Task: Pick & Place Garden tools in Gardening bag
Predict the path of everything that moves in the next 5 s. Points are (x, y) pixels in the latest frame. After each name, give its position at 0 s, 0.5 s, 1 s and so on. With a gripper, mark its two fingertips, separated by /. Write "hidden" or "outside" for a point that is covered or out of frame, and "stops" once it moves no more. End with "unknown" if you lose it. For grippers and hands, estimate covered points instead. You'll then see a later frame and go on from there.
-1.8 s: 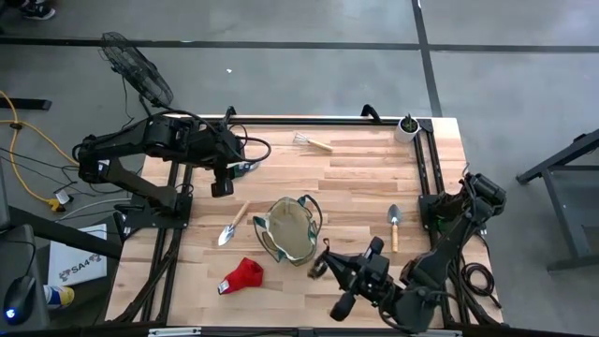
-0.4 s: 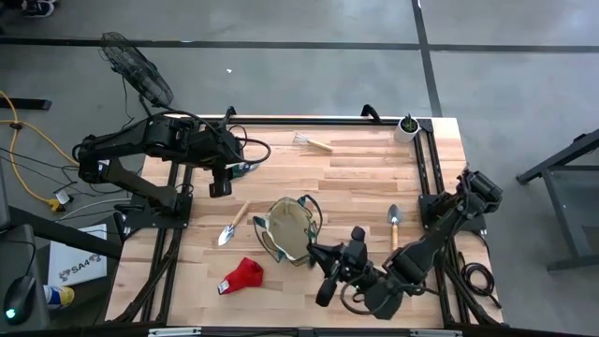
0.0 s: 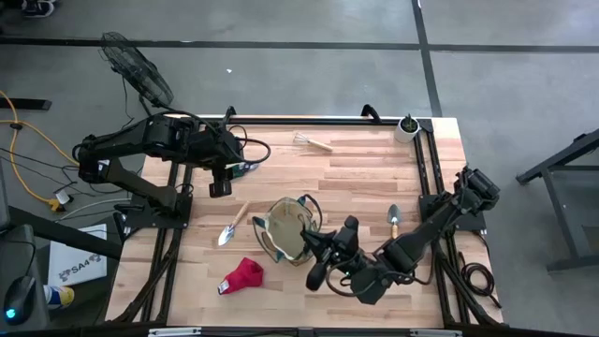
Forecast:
robot's left gripper: (238, 158)/(239, 170) (238, 158)/(240, 170) (239, 157)/(240, 170) (239, 157)/(240, 170) (239, 158)/(240, 170) (239, 158)/(240, 170) (239, 158)/(240, 170) (239, 160)/(240, 172) (239, 162)/(240, 174) (241, 165)/(241, 177) (255, 166)/(257, 178)
robot's right gripper: (302, 231)/(303, 231) (303, 230)/(303, 230) (298, 234)/(299, 234) (294, 240)/(294, 240) (297, 236)/(297, 236) (303, 238)/(303, 238) (306, 241)/(306, 240) (296, 235)/(296, 235) (292, 244)/(292, 244) (293, 248)/(293, 248) (299, 236)/(299, 236)

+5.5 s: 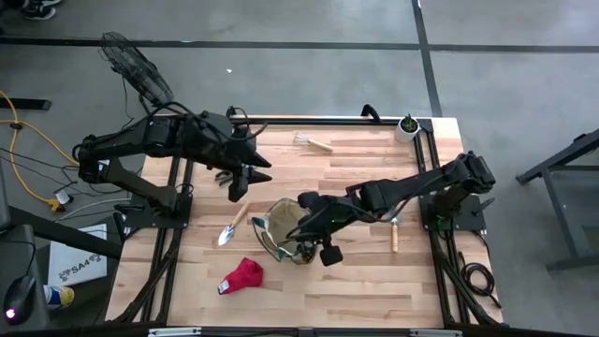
green canvas gardening bag: (286, 230) (286, 230) (286, 230) (286, 230) (286, 230) (286, 230) (287, 230) (289, 243) (290, 245) stops
robot's left gripper: (271, 166)/(272, 178) (272, 166)/(273, 178) (265, 172)/(265, 183) stops
robot's right gripper: (298, 240)/(298, 240) (297, 239)/(297, 236) (304, 246)/(304, 232) (317, 245)/(320, 231) (314, 252)/(317, 238) (312, 249)/(314, 238) (313, 247)/(314, 244) (311, 249)/(310, 246) (316, 246)/(315, 242) (312, 245)/(312, 241) (315, 249)/(314, 246)

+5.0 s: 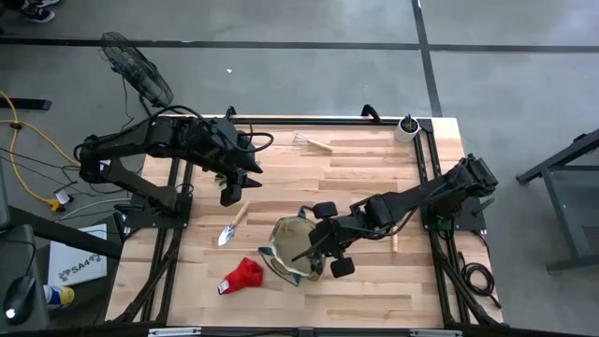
robot's left gripper: (262, 173)/(261, 185) (262, 173)/(261, 185) (262, 173)/(261, 185) (260, 166)/(261, 179) (250, 150)/(253, 161) (239, 147)/(245, 156) (240, 150)/(245, 157) (233, 150)/(239, 157) (237, 159)/(242, 166) stops
robot's right gripper: (315, 249)/(314, 246) (318, 254)/(316, 247) (324, 252)/(322, 239) (335, 238)/(338, 225) (348, 212)/(353, 200) (355, 193)/(361, 181) (347, 187)/(353, 178) (346, 171)/(353, 164) stops

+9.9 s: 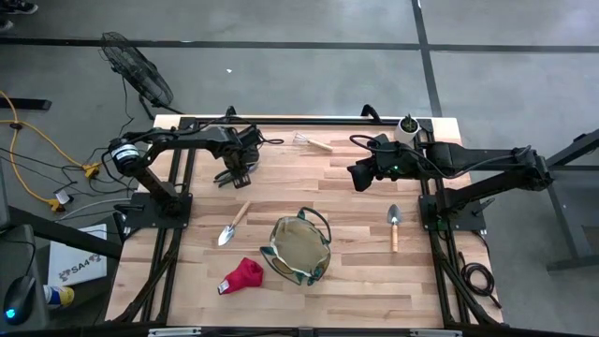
green pruning shears: (236, 173) (243, 171) (250, 162) (254, 154) (251, 158) (251, 154) (253, 151) (256, 156) (260, 169) (259, 157) (268, 174)
robot's left gripper: (241, 170)/(241, 171) (245, 163)/(245, 163) (248, 150)/(248, 150) (249, 138)/(249, 138) (251, 128)/(251, 128) (253, 120)/(253, 120) (257, 121)/(257, 121) (259, 128)/(259, 128) (262, 132)/(262, 132) (262, 132)/(262, 132) (264, 142)/(264, 142)
robot's right gripper: (348, 168)/(355, 164) (347, 168)/(355, 163) (347, 168)/(355, 163) (347, 168)/(355, 163) (347, 168)/(355, 163) (347, 169)/(355, 164) (347, 173)/(354, 166) (353, 173)/(359, 165) (378, 177)/(381, 168) (383, 183)/(383, 173) (382, 188)/(384, 180)

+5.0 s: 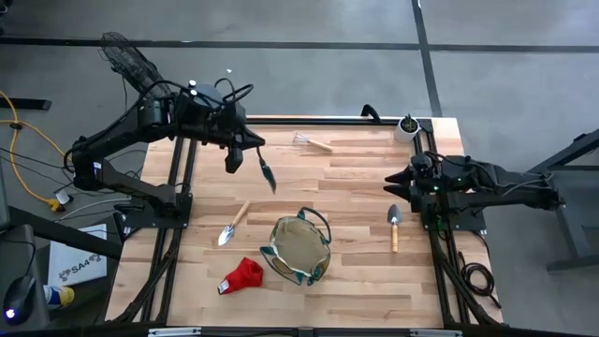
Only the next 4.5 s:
green pruning shears: (268, 174) (261, 178) (265, 189) (261, 185) (260, 198) (267, 210) (272, 213) (270, 213) (271, 219) (275, 226)
robot's left gripper: (264, 142)/(264, 142) (264, 159)/(264, 159) (262, 166)/(262, 166) (264, 165)/(264, 165) (264, 181)/(264, 181) (266, 197)/(266, 197) (273, 198)/(273, 198) (273, 200)/(273, 200) (274, 204)/(274, 204) (278, 209)/(278, 209)

